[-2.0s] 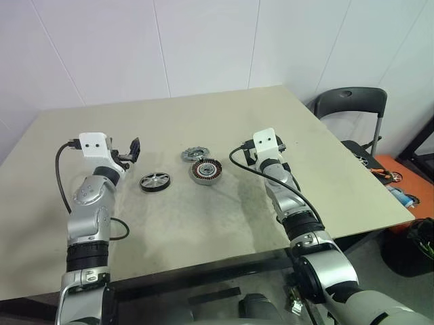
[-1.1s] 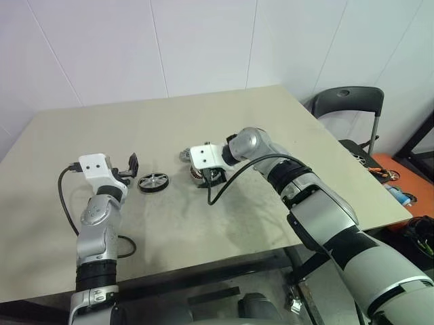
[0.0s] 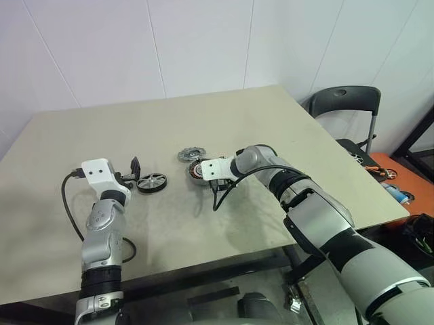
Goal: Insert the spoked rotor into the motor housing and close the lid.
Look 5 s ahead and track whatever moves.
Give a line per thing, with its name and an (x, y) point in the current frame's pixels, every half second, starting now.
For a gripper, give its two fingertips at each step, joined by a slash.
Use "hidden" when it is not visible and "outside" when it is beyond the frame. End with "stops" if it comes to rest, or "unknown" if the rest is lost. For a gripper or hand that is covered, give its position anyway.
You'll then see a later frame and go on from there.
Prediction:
motor housing with copper coils: (202, 173) (201, 172) (202, 168) (207, 183) (215, 202) (213, 202) (216, 201) (217, 201) (213, 201) stops
gray motor lid: (192, 154) (193, 153) (190, 154) (191, 167) (204, 179) (202, 179) (204, 178) (205, 178) (201, 179) stops
left gripper: (108, 159)/(136, 156) (109, 160)/(136, 158) (111, 160)/(138, 158) (112, 159)/(139, 156) (119, 158)/(145, 156) (123, 155)/(150, 153) (125, 152)/(151, 151) (127, 146)/(153, 145) (132, 146)/(158, 146) (136, 147)/(162, 147) (137, 149)/(163, 149)
right gripper: (202, 179)/(205, 167) (203, 177)/(205, 169) (205, 175)/(207, 167) (215, 189)/(216, 181) (222, 212)/(224, 201) (221, 215)/(220, 203) (230, 210)/(227, 199) (248, 178)/(250, 170) (253, 176)/(254, 166) (249, 174)/(251, 163) (243, 172)/(245, 163)

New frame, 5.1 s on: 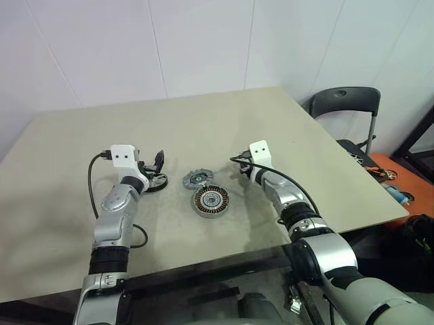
right gripper: (241, 172)/(244, 162) (237, 172)/(239, 162) (232, 173)/(235, 164) (234, 170)/(237, 163) (235, 170)/(239, 163) (239, 171)/(241, 163) (230, 171)/(231, 162) (231, 171)/(233, 162) (232, 169)/(235, 162) (236, 161)/(239, 155) (242, 144)/(246, 141)

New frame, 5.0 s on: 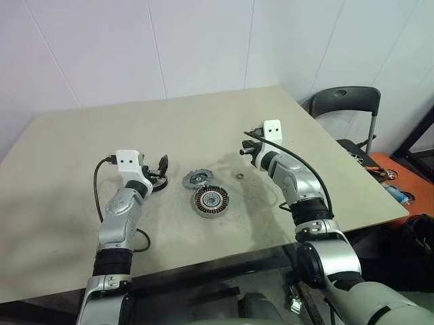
spoked rotor: (153, 183) (155, 182) (157, 181) (157, 181) (157, 181) (159, 181) stops
left gripper: (142, 154)/(167, 154) (142, 155)/(166, 156) (142, 156)/(166, 156) (143, 155)/(166, 156) (143, 155)/(167, 156) (144, 155)/(167, 155) (144, 154)/(167, 155) (144, 155)/(168, 156) (147, 155)/(170, 156) (154, 153)/(175, 157) (154, 152)/(175, 156)
right gripper: (242, 144)/(246, 141) (234, 161)/(240, 156) (230, 172)/(237, 169) (230, 174)/(236, 170) (229, 175)/(235, 171) (232, 176)/(236, 172) (236, 175)/(239, 172) (232, 178)/(235, 174) (214, 191)/(217, 186) (210, 197)/(212, 193) (210, 200)/(213, 196)

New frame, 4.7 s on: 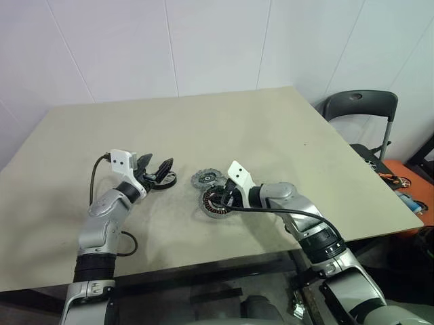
left gripper: (152, 154)/(173, 158) (155, 152)/(176, 155) (156, 152)/(177, 155) (157, 153)/(178, 156) (157, 154)/(179, 156) (157, 155)/(179, 157) (158, 157)/(179, 159) (158, 158)/(179, 160) stops
right gripper: (209, 199)/(212, 195) (212, 201)/(214, 197) (214, 202)/(216, 197) (215, 196)/(219, 188) (218, 195)/(221, 189) (220, 199)/(222, 196) (218, 200)/(220, 197) (215, 200)/(217, 196) (214, 199)/(216, 195) stops

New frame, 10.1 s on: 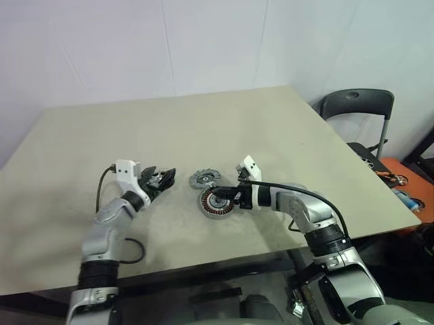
left gripper: (156, 166)/(176, 169) (111, 171)/(129, 182) (143, 175)/(153, 196) (157, 175)/(164, 197) (161, 171)/(166, 193) (165, 171)/(168, 189) (171, 172)/(170, 185) (172, 171)/(177, 178) (141, 148)/(148, 155) (107, 159)/(124, 164) (130, 184)/(138, 184)
right gripper: (211, 192)/(213, 188) (205, 190)/(208, 186) (205, 192)/(208, 189) (208, 192)/(211, 189) (212, 194)/(214, 191) (218, 185)/(220, 181) (227, 169)/(229, 166) (235, 157)/(237, 154) (231, 166)/(234, 163) (227, 173)/(229, 170) (227, 175)/(229, 172)

